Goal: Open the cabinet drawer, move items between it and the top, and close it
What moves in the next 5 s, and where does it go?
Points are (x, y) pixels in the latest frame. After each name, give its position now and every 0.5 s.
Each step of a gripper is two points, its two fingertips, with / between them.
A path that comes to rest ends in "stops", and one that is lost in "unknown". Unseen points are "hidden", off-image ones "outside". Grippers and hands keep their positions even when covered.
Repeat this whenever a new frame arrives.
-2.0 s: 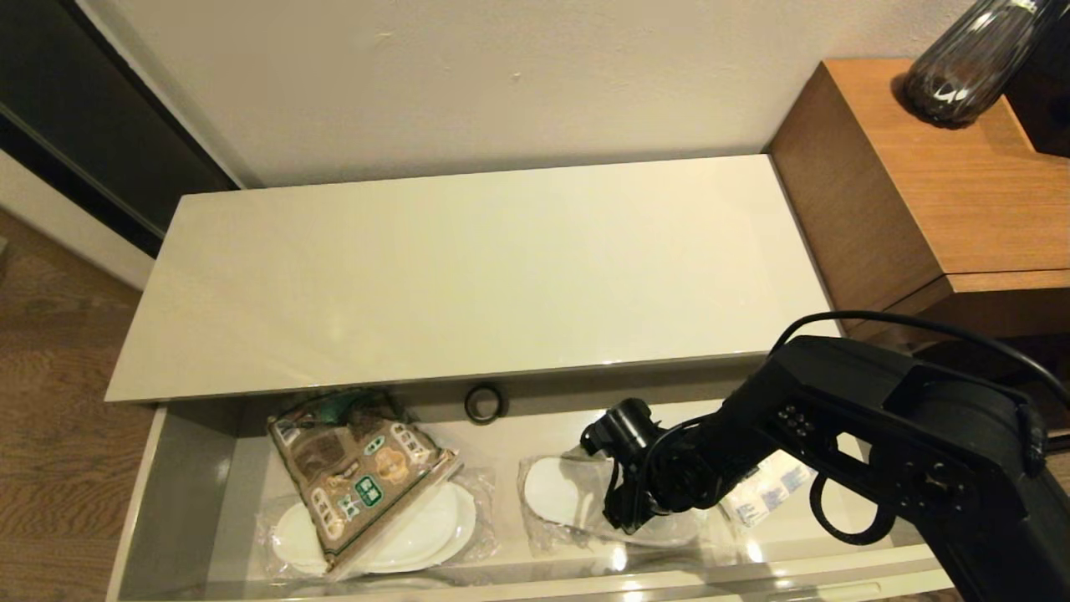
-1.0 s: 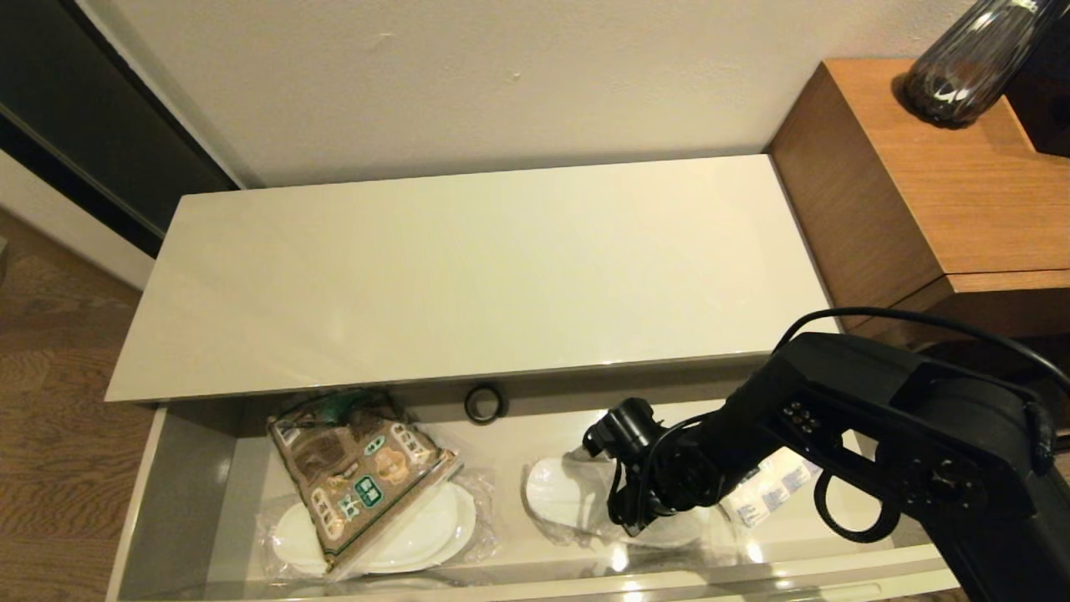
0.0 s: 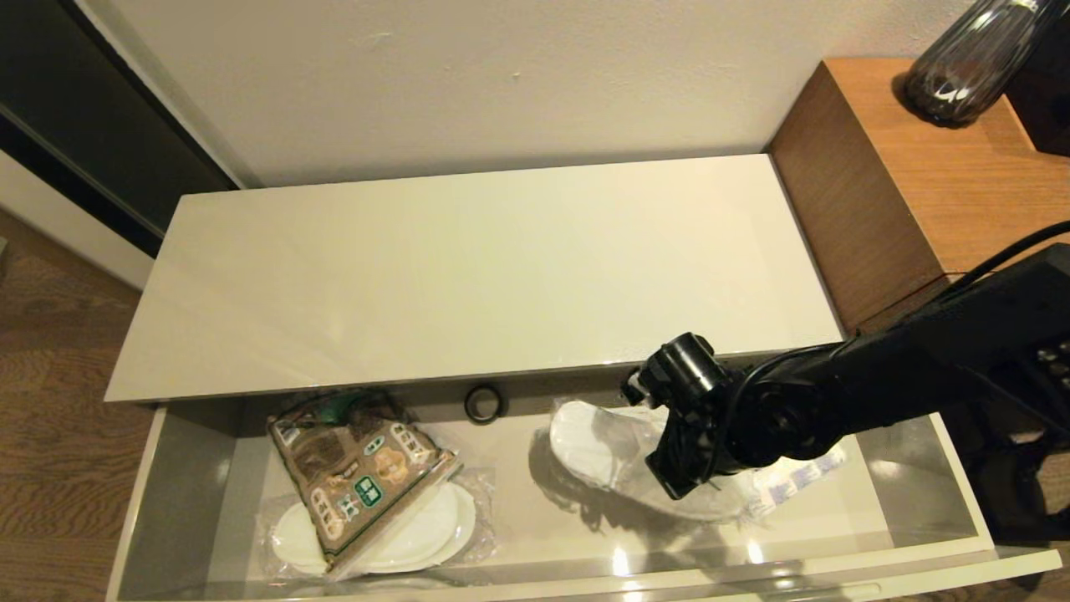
white slippers in plastic wrap: (649, 462) (669, 443) (703, 376) (739, 253) (749, 264) (745, 280) stops
robot's right gripper: (668, 461)/(669, 460) (689, 446)/(690, 445) (723, 392)/(725, 391) (766, 237)/(768, 236) (772, 256)/(773, 255) (757, 254)/(793, 242) (776, 273)/(846, 246) (952, 292)/(1015, 273) outside outside outside

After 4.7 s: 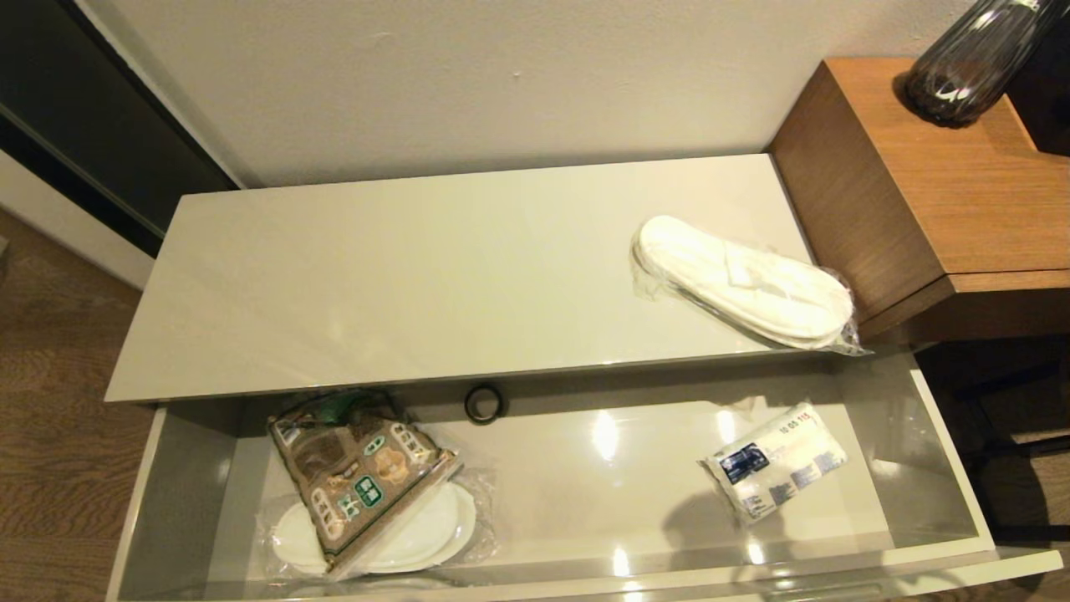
robot's right gripper: outside (971, 170)/(973, 172) outside outside outside outside outside outside outside outside outside

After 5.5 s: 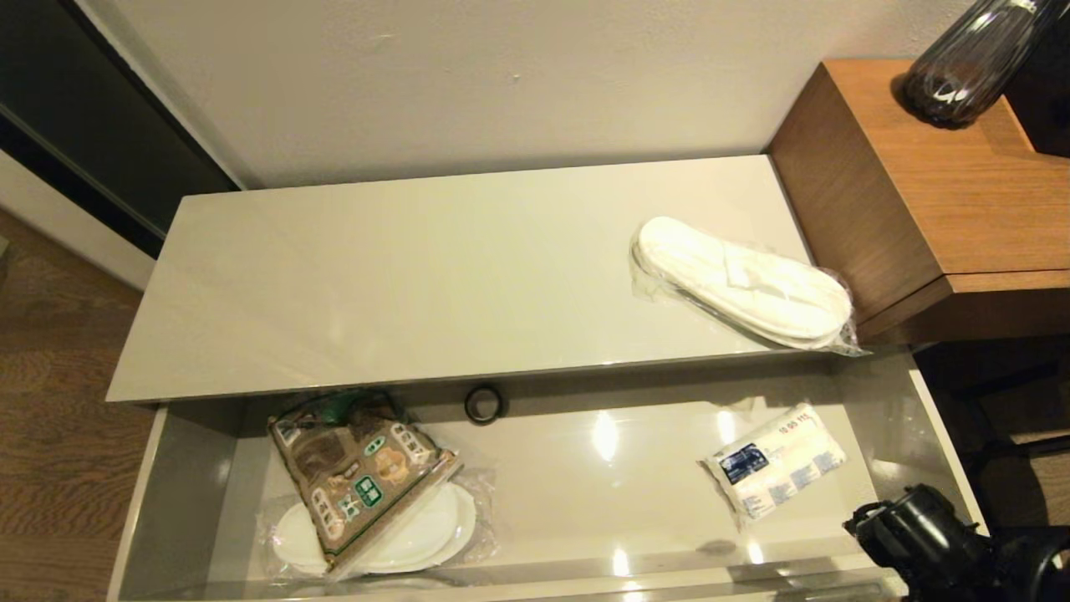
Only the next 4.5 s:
glossy beige cabinet drawer: (548, 490) (547, 487) (534, 431) (520, 373) (515, 351) stops
robot's right gripper: outside outside (799, 496)/(801, 497) (835, 425)/(838, 426) outside outside outside outside outside outside

